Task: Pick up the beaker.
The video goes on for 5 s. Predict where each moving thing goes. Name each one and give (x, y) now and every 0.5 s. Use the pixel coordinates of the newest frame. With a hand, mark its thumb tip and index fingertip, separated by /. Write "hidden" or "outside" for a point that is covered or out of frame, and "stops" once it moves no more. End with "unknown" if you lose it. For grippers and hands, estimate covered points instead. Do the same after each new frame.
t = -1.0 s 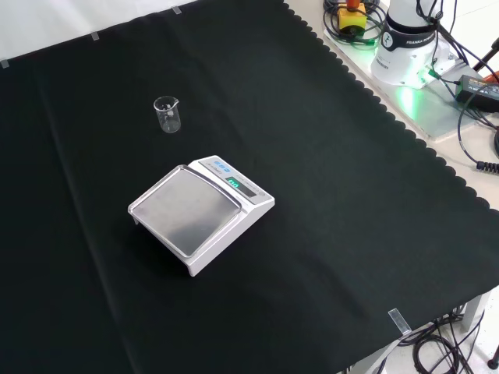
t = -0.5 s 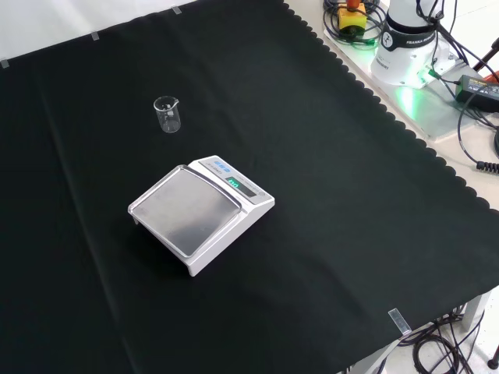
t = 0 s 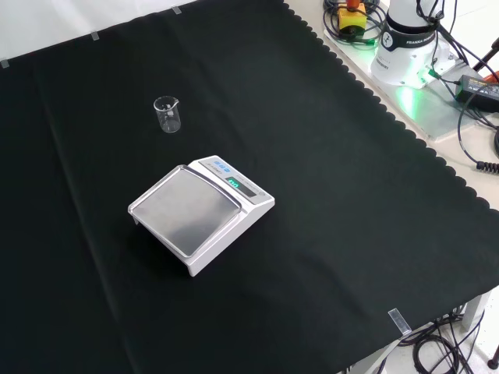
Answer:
white robot hand: outside outside (203, 15)/(147, 0) (196, 37)/(139, 23) (187, 64)/(129, 51) (184, 85)/(128, 74) (186, 99)/(133, 92) (188, 106)/(137, 103) (188, 109)/(141, 106) (188, 112)/(147, 111) (188, 114)/(153, 116)

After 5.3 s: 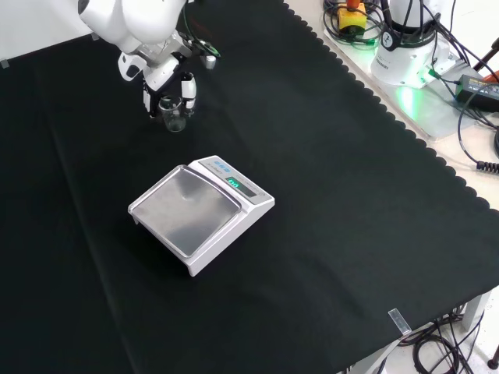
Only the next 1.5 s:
clear glass beaker: (173, 114) (172, 107) (170, 100) (169, 94)
white robot hand: (188, 115)/(157, 118) (187, 110)/(155, 111) (186, 105)/(153, 103) (185, 101)/(151, 97)

